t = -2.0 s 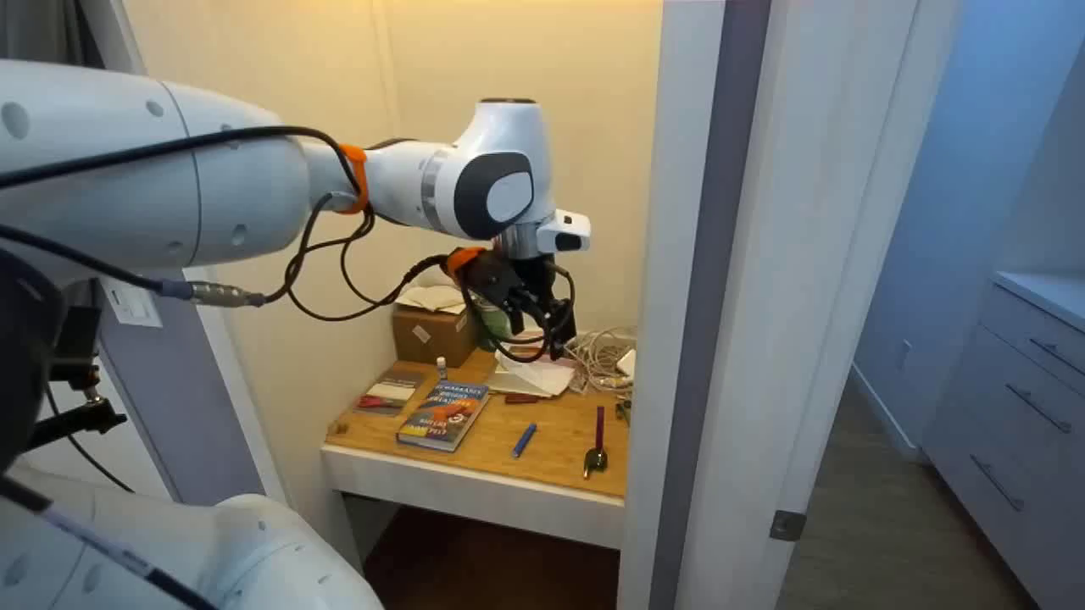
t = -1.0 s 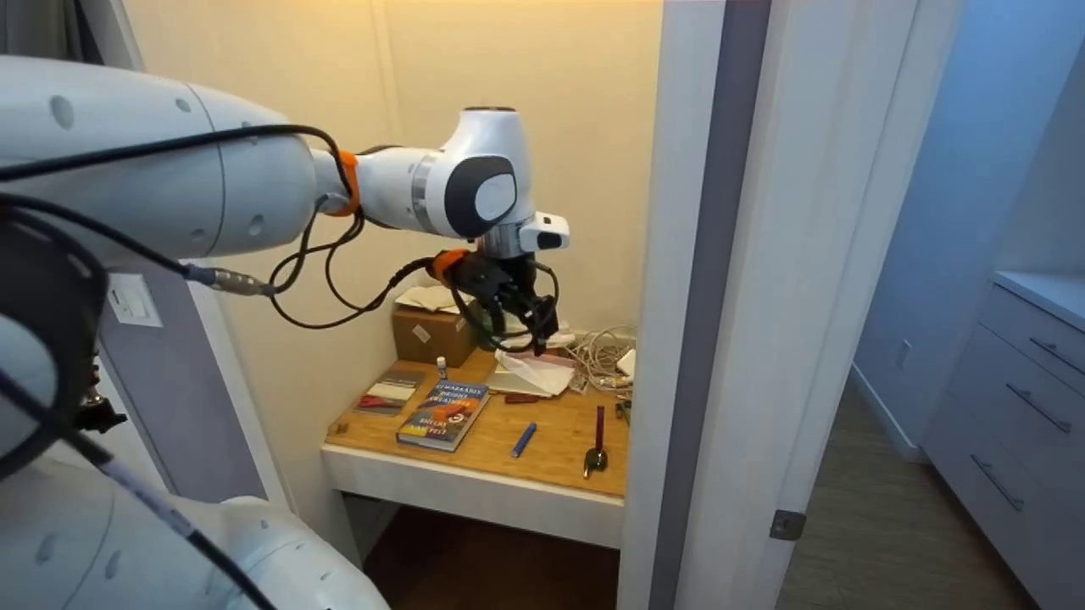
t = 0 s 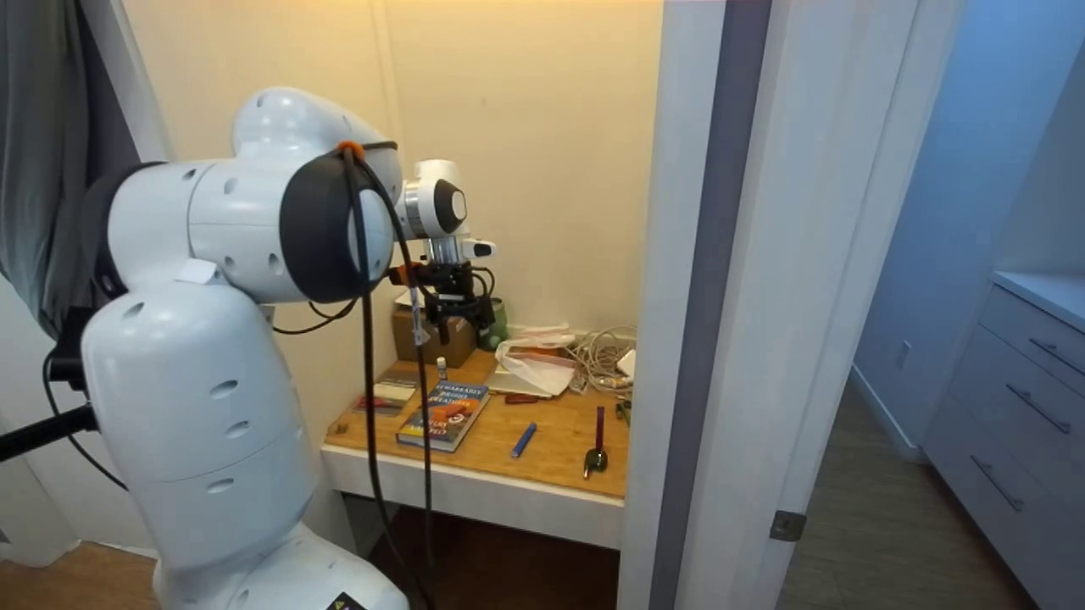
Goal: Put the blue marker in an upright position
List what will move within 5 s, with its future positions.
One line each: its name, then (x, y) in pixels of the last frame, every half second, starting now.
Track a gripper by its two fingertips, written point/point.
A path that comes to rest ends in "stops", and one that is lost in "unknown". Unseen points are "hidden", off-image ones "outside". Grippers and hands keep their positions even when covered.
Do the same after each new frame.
gripper: (483, 346)/(450, 343) (484, 345)/(451, 344) (495, 351)/(461, 358) (514, 363)/(479, 369) (523, 379)/(487, 384) (524, 381)/(489, 387) (531, 412)/(496, 417) (530, 425)/(496, 428) (530, 422)/(497, 423) (533, 423)/(501, 423) (538, 424)/(507, 425)

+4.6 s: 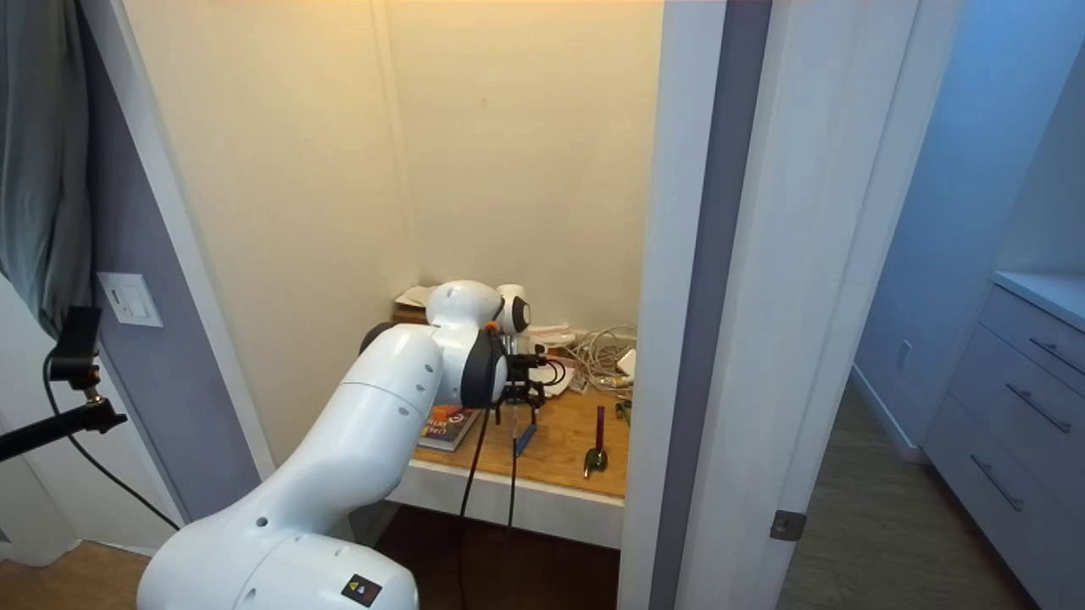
black laptop: hidden hidden hidden hidden hidden hidden (898, 195) (967, 232) (1064, 296) hidden hidden
gripper: (534, 423)/(501, 424) (538, 425)/(508, 426) (535, 432)/(521, 432) (533, 432)/(527, 432) (540, 425)/(534, 425) (538, 425)/(532, 425) (529, 430)/(523, 429) (526, 427)/(519, 426) (522, 421)/(515, 421) (519, 412)/(513, 412) (518, 408)/(512, 408)

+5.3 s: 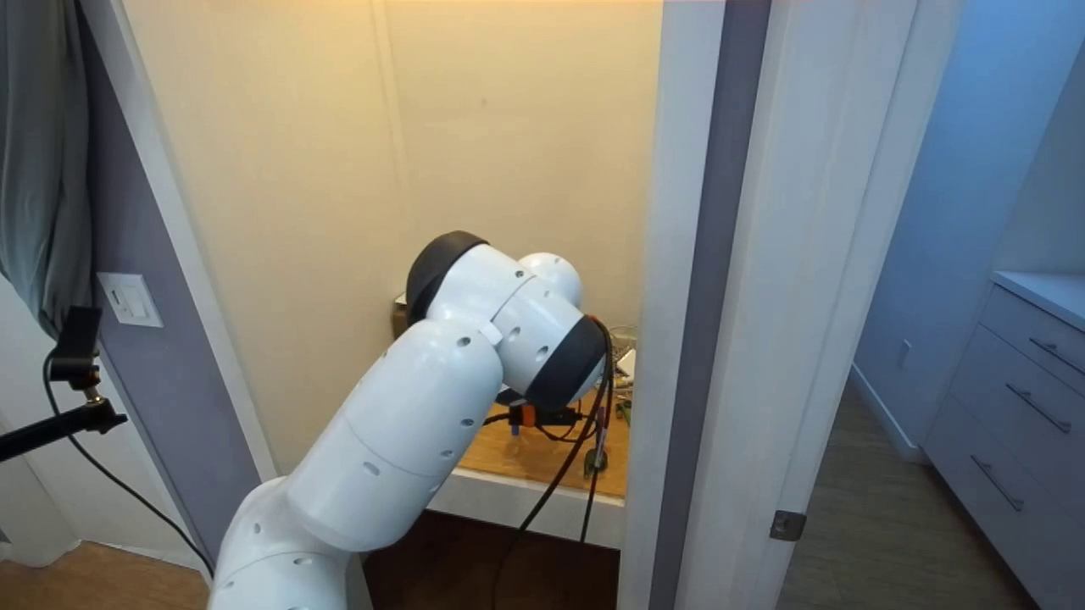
gripper: (520, 402)/(513, 402) (521, 404)/(515, 404) (519, 400)/(513, 401) (515, 399)/(509, 399) (521, 395)/(515, 395) (525, 391)/(519, 391) (528, 389)/(522, 389) (528, 389)/(522, 389) (528, 388)/(522, 389) (535, 399)/(519, 402) (545, 399)/(514, 405)

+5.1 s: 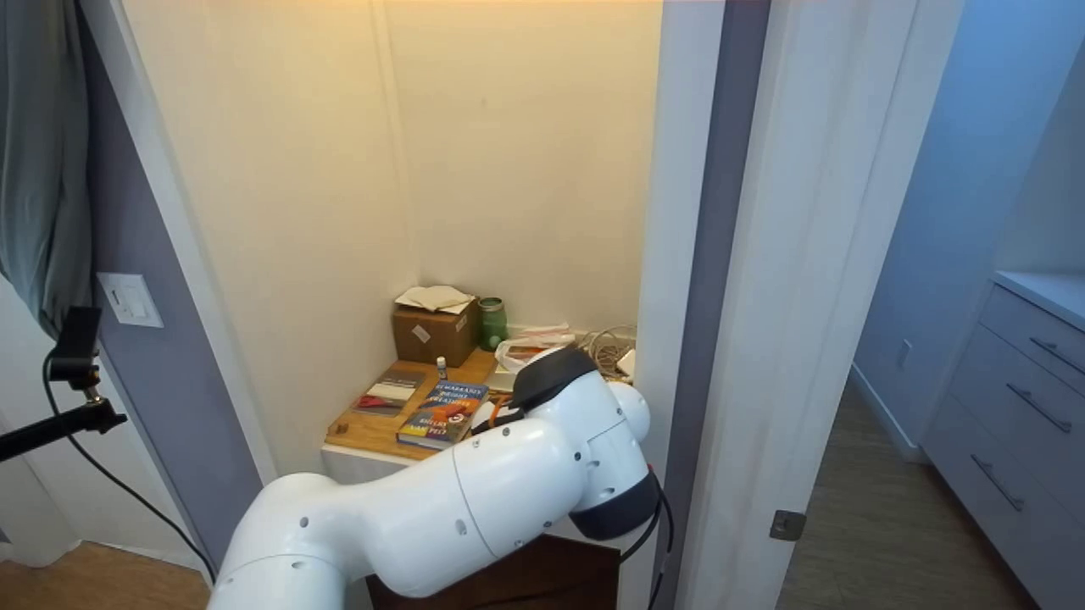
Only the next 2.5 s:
gripper: (545, 399)/(513, 404) (545, 395)/(513, 402) (535, 394)/(501, 400) (517, 393)/(480, 390) (509, 385)/(472, 378) (504, 371)/(467, 366)

